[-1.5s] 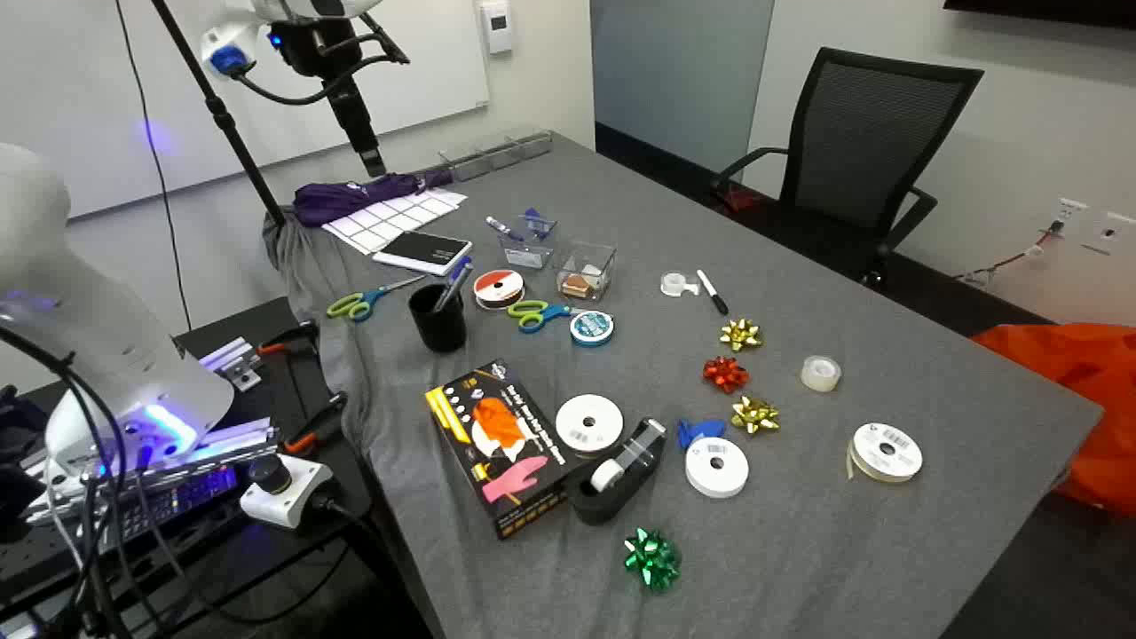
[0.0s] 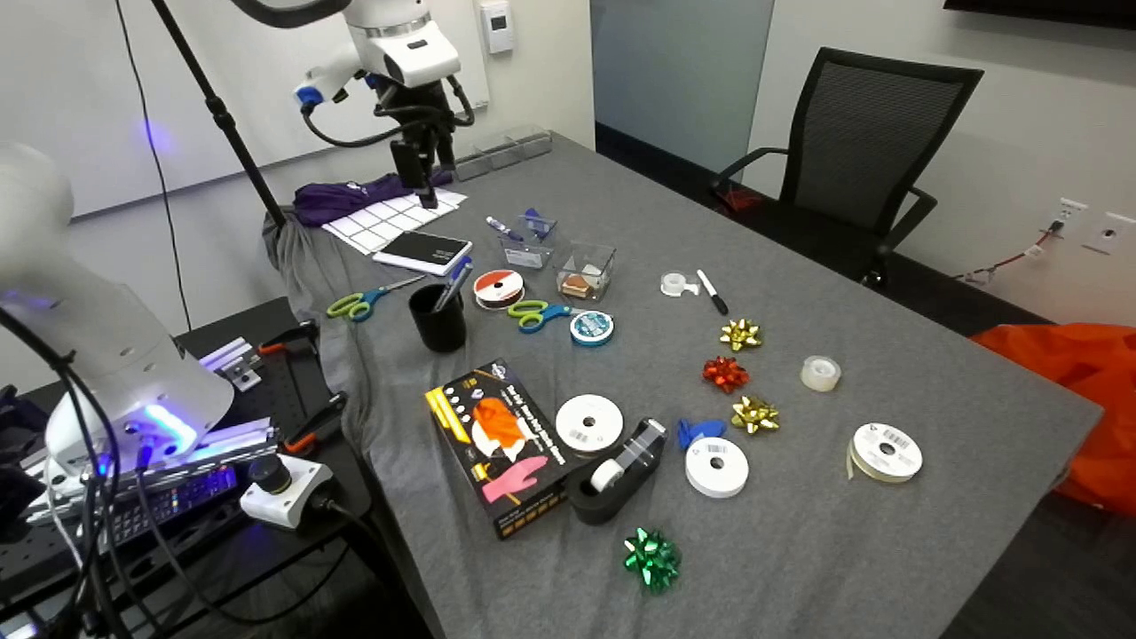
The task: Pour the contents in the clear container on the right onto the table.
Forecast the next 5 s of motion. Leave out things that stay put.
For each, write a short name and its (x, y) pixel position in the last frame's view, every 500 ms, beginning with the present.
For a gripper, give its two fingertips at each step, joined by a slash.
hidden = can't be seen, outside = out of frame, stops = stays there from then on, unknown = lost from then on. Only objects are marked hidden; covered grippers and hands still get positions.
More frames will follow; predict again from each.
gripper: (434, 205)/(450, 170) (492, 222)/(520, 185) (536, 239)/(568, 209) (555, 249)/(585, 223) (555, 251)/(584, 227) (551, 264)/(579, 240) (551, 287)/(576, 265) (556, 289)/(567, 280) (567, 281)/(569, 280) stops

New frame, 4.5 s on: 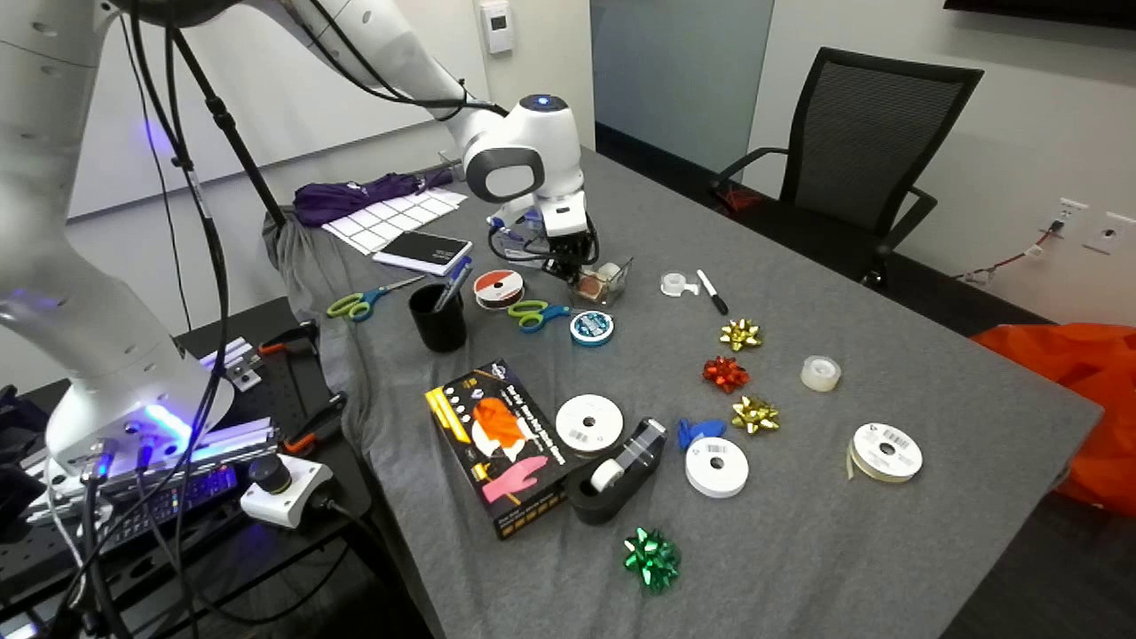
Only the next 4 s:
clear plastic container with small items: (603, 277) (596, 278) (561, 277) (526, 278) (509, 281) (507, 282) (507, 296) (501, 308) (495, 307)
gripper: (574, 288)/(576, 287) (570, 291)/(571, 290) (539, 283)/(540, 283) (499, 266)/(501, 266) (472, 263)/(473, 264) (484, 259)/(485, 261) (485, 278)/(486, 280) (480, 294)/(481, 295) (473, 283)/(474, 285)

